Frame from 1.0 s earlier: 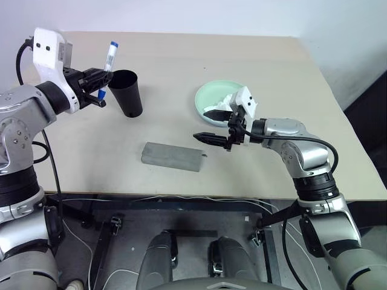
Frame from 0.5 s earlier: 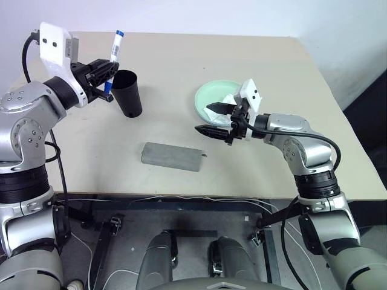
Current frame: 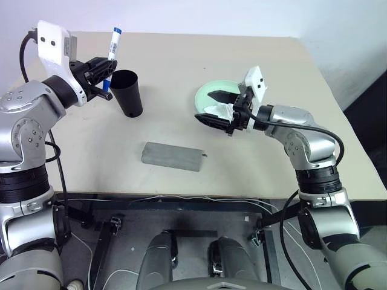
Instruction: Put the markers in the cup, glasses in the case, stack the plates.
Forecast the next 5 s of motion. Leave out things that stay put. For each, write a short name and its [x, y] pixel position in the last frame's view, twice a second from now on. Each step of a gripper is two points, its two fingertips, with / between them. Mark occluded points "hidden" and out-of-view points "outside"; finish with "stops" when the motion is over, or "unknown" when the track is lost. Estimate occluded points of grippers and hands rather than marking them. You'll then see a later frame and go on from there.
white marker with blue cap: [111, 60] [113, 57] [106, 47] [99, 37] [108, 58] [108, 51] [108, 46] [110, 51] [110, 53] [113, 63] [124, 92]
left gripper: [112, 60]/[117, 62] [113, 56]/[118, 58] [106, 46]/[111, 47] [97, 33]/[103, 34] [105, 54]/[111, 55] [106, 48]/[112, 49] [106, 42]/[112, 43] [107, 47]/[114, 48] [107, 50]/[114, 51] [105, 51]/[117, 54] [97, 53]/[127, 63]
right gripper: [207, 94]/[194, 115] [210, 87]/[196, 109] [210, 85]/[196, 107] [208, 88]/[194, 110] [210, 91]/[195, 113] [211, 92]/[196, 114] [211, 93]/[197, 114] [212, 93]/[198, 115] [214, 94]/[199, 115] [216, 94]/[201, 116] [217, 96]/[202, 118]

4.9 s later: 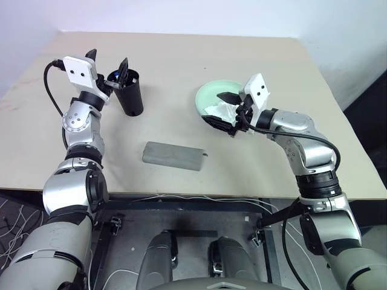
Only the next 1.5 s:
left gripper: [96, 49]/[126, 57] [105, 70]/[129, 84] [110, 96]/[130, 113] [111, 109]/[129, 126]
right gripper: [216, 95]/[201, 117] [218, 99]/[204, 121] [217, 107]/[204, 129] [215, 113]/[203, 135]

